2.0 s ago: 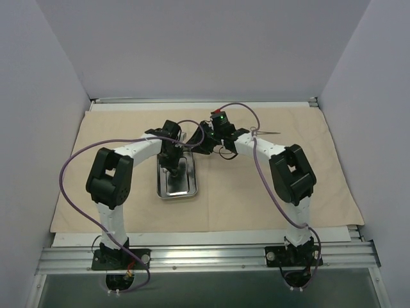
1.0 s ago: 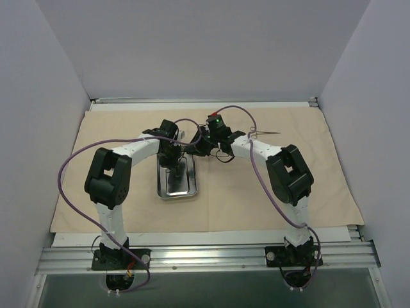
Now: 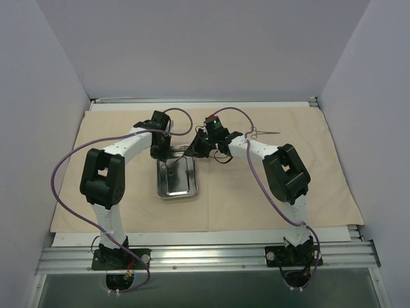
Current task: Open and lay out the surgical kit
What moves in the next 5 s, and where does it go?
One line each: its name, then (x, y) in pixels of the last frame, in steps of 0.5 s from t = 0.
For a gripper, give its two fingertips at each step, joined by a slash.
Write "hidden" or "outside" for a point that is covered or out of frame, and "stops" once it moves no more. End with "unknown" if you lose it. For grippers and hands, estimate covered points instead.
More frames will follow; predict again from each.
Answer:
right gripper: (183, 154)/(184, 155) (181, 153)/(182, 155) (181, 154)/(182, 156) (181, 154)/(183, 156) (181, 154)/(183, 156) (181, 154)/(183, 156) (181, 154)/(183, 157) (178, 154)/(182, 158) (174, 153)/(180, 158) (173, 154)/(179, 160) (172, 155)/(178, 161)

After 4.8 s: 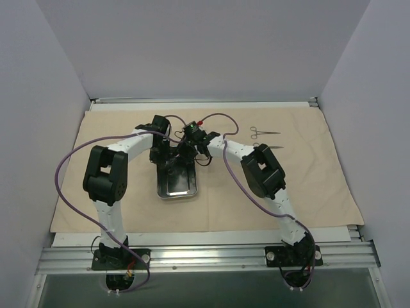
ring-handled steel forceps: (174, 162) (174, 162) (174, 161) (175, 161) (179, 166) (175, 159) (217, 147) (265, 157) (273, 159) (271, 155) (263, 160)
left gripper: (161, 167)/(164, 167) (161, 167)/(164, 167) (161, 167)/(164, 166) (161, 169)/(166, 168) (157, 161)/(168, 161) (153, 154)/(165, 153) (152, 152)/(164, 150) (155, 153)/(166, 150) stops
right gripper: (172, 155)/(179, 161) (172, 156)/(178, 161) (173, 158)/(177, 160) (175, 158)/(177, 160) (178, 162)/(180, 164) (175, 155)/(176, 156) (218, 142)/(220, 144) (269, 154)/(271, 156) (278, 157)/(278, 159) (275, 153)/(275, 155) (267, 158)/(268, 160)

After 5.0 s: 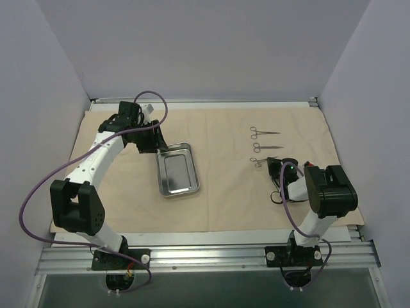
left gripper: (156, 153)/(168, 150) (156, 153)/(168, 150) (156, 153)/(168, 150) (156, 153)/(167, 150) (156, 153)/(167, 150) (160, 159)/(171, 157) (171, 169)/(182, 167) (150, 169)/(163, 167) (146, 172)/(159, 170) (149, 175)/(157, 172) (150, 177)/(156, 174)
right gripper: (267, 158)/(268, 160) (269, 158)/(270, 160) (269, 158)/(270, 160) (273, 157)/(273, 160) (273, 152)/(273, 163) (265, 144)/(272, 158) (223, 141)/(234, 145) (198, 153)/(209, 155) (191, 166)/(200, 167) (189, 168)/(194, 168) (189, 170)/(192, 170)

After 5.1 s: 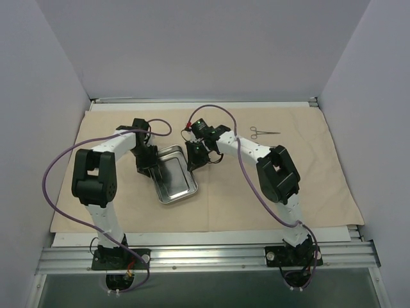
left gripper: (151, 177)/(156, 175) (148, 175)/(154, 173) (150, 173)/(155, 171) (150, 172)/(155, 170) stops
right gripper: (188, 171)/(192, 171) (185, 169)/(189, 168) (185, 170)/(192, 169) (183, 169)/(194, 166) (182, 168)/(191, 166) (183, 171)/(192, 169) (185, 174)/(193, 171) (186, 177)/(194, 174) (185, 180)/(193, 177) stops

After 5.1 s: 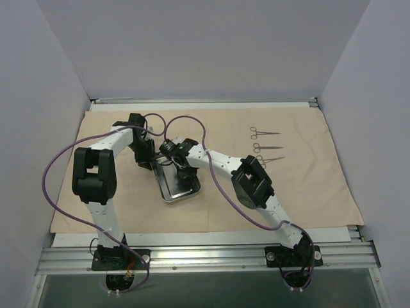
left gripper: (152, 170)/(156, 168) (152, 170)/(156, 168) (152, 171)/(156, 169) (152, 170)/(157, 167) (151, 168)/(157, 166) (151, 168)/(157, 166) (151, 167)/(158, 164) (150, 162)/(158, 160) (146, 156)/(157, 153) (147, 158)/(156, 153) (145, 161)/(153, 155)
right gripper: (184, 182)/(193, 179) (185, 181)/(193, 179) (185, 181)/(192, 180) (181, 177)/(190, 175) (179, 172)/(190, 169) (180, 176)/(191, 173) (182, 178)/(192, 174) (184, 169)/(194, 166) (186, 155)/(197, 153) (185, 170)/(195, 166) (183, 180)/(193, 175)

